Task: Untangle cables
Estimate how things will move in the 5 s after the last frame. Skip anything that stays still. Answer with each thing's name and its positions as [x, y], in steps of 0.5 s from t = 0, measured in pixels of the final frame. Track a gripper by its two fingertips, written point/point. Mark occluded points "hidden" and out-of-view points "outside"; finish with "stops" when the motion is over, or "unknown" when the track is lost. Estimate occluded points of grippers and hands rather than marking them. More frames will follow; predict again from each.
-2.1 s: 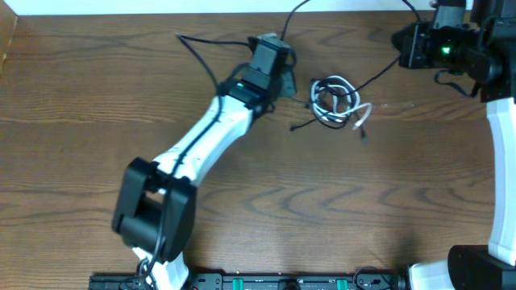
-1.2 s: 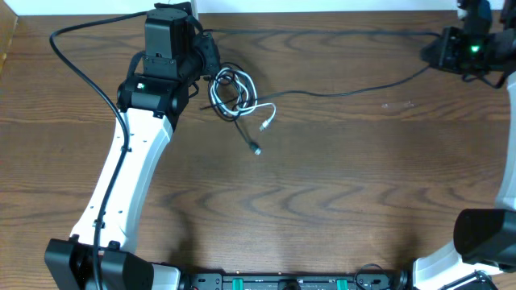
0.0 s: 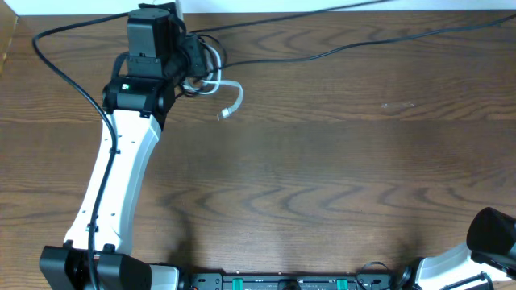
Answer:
black cable: [306, 47] [286, 28] [355, 52] [342, 100] [335, 110] [322, 100] [322, 94] [322, 88] [321, 83] [322, 87] [331, 100]
white cable: [211, 81] [192, 42] [181, 48] [201, 109] [221, 117] [229, 88] [227, 85] [225, 82] [224, 77] [230, 83] [257, 108]
robot's left gripper: [187, 43]/[189, 43] [184, 41]/[186, 41] [179, 46]/[181, 45] [204, 102]/[206, 101] [228, 105]/[230, 105] [230, 68]/[231, 68] [226, 54]/[227, 53] [226, 53]/[227, 52] [226, 53]/[227, 52] [224, 53]/[225, 52] [201, 45]/[202, 44]
robot's right gripper: outside outside [502, 43]/[502, 43] [415, 73]/[432, 76] [365, 72]/[400, 75] [296, 69]/[321, 72] [257, 54]/[275, 62] [244, 50]/[256, 58] [232, 55]/[241, 62] [237, 64]/[237, 64] [270, 86]/[270, 86]

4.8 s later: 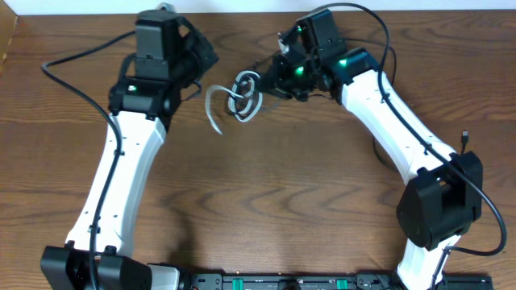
black cable: [327, 97] [338, 105] [345, 111] [348, 113] [348, 113] [348, 113] [348, 113] [349, 112] [348, 110] [343, 105] [335, 97]
white cable: [239, 98] [284, 123] [311, 141] [320, 149] [322, 149] [322, 149] [322, 149] [322, 149] [320, 147] [305, 134] [299, 115]
robot's left gripper: [207, 46]/[208, 45] [223, 64]/[225, 64] [269, 99]/[280, 98] [285, 109]/[302, 109] [303, 113]/[320, 114] [303, 123]/[317, 123] [305, 129]/[319, 128] [314, 130]/[321, 130] [306, 123]/[308, 122] [298, 98]/[299, 98] [299, 81]/[300, 81]
robot's right gripper: [258, 87]/[258, 87] [288, 108]/[288, 108] [329, 133]/[329, 133] [336, 140]/[336, 140] [339, 142]/[339, 142] [339, 142]/[339, 142] [340, 142]/[340, 142] [341, 142]/[341, 142] [339, 141]/[339, 141] [341, 147]/[341, 147] [327, 135]/[332, 136]

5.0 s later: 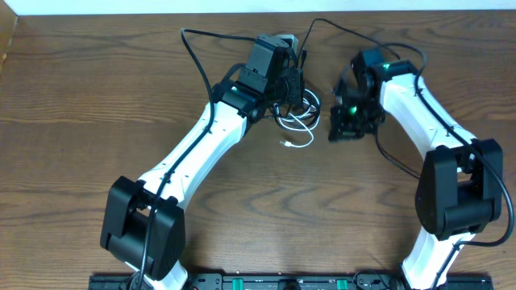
black cable: [335, 97] [335, 98] [333, 101] [332, 104] [331, 106] [328, 105] [325, 102] [322, 102] [322, 106] [321, 110] [317, 121]
white cable: [299, 115] [297, 118] [295, 118] [293, 119] [291, 119] [287, 116] [282, 112] [279, 110] [281, 112] [284, 115] [284, 134]
robot's left gripper: [299, 81]/[300, 81] [297, 83]/[299, 83] [289, 83]/[290, 83] [284, 80]/[285, 80] [284, 80]/[285, 80] [273, 79]/[274, 78] [274, 79]/[275, 79] [280, 81]/[281, 80] [280, 79]/[281, 78] [272, 87]/[274, 86] [253, 98]/[265, 92]
robot's right gripper: [327, 135]/[332, 136] [309, 108]/[319, 108] [288, 104]/[296, 101] [277, 105]/[285, 102] [281, 103]/[285, 101] [279, 101]/[289, 96] [281, 101]/[287, 97] [280, 102]/[286, 98] [279, 97]/[279, 97] [311, 76]/[311, 76] [309, 83]/[312, 82]

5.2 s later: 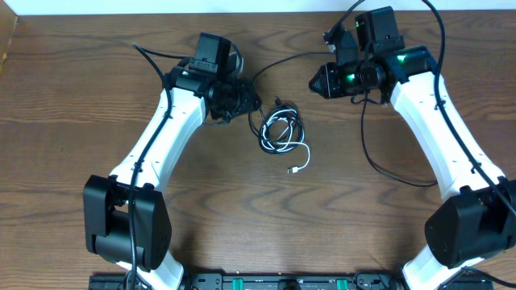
black cable: [316, 121] [316, 121] [316, 121] [317, 121] [317, 121] [316, 122] [310, 121] [305, 119] [306, 111] [307, 104] [309, 102]
white cable: [284, 135] [284, 135] [284, 135] [285, 135] [287, 135] [285, 139] [276, 137] [266, 136] [268, 124] [268, 116] [269, 111]
robot's left gripper: [246, 108]/[260, 104] [240, 113]/[261, 111] [221, 117]/[241, 110] [245, 127]/[262, 119] [253, 135]/[262, 131] [256, 136]/[257, 136] [259, 97]/[260, 97] [265, 90]/[266, 90] [260, 71]/[261, 71] [259, 69]/[261, 69] [261, 67]/[262, 66]
robot's right gripper: [311, 85]/[317, 85] [313, 90]/[323, 89] [316, 93]/[330, 92] [315, 94]/[331, 92] [315, 94]/[331, 93] [314, 95]/[331, 94] [296, 97]/[298, 97] [278, 111]/[278, 111] [286, 112]/[306, 114] [265, 112]/[290, 114] [274, 117]/[290, 120]

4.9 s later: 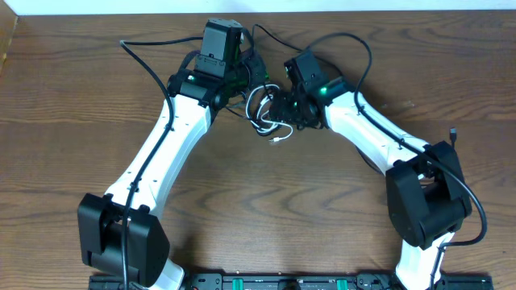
black cable: [308, 102] [315, 103] [328, 116] [336, 118] stops
white cable: [266, 112] [283, 109] [318, 112] [335, 114] stops
robot's left gripper: [261, 67]/[262, 67] [254, 64]/[255, 64] [203, 52]/[204, 51] [161, 51]/[162, 50] [255, 87]/[263, 87] [282, 113]/[299, 115] [306, 126]/[322, 133] [312, 124]/[328, 132] [313, 127]/[325, 133] [318, 130]/[329, 136] [322, 134]/[330, 138]
robot's right gripper: [271, 114]/[290, 118] [294, 113]/[294, 113] [338, 119]/[338, 119] [357, 119]/[357, 119] [353, 121]/[353, 121] stops

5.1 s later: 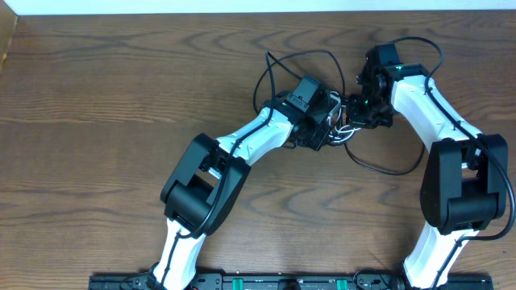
black cable: [337, 119] [337, 119] [335, 122] [335, 128] [335, 130] [335, 130] [335, 130] [335, 130] [335, 130] [330, 127] [329, 126]
white cable: [337, 118] [337, 118] [332, 120] [332, 122] [331, 126] [334, 126] [336, 126] [336, 126] [337, 126] [331, 123] [329, 126]
robot's left gripper: [322, 136]/[328, 140] [320, 136]/[321, 137] [297, 76]/[298, 76] [248, 50]/[251, 51] [259, 69]/[275, 71] [260, 71]/[276, 73] [255, 71]/[270, 73] [254, 73]/[269, 75] [254, 73]/[269, 75] [253, 75]/[269, 77] [260, 78]/[275, 79]
robot's right gripper: [353, 124]/[353, 124] [353, 124]/[353, 124] [351, 124]/[351, 124] [353, 128]/[353, 128] [338, 121]/[355, 123] [340, 99]/[347, 99] [340, 112]/[345, 112] [340, 120]/[345, 120] [336, 122]/[345, 120] [335, 119]/[335, 119] [331, 115]/[331, 115]

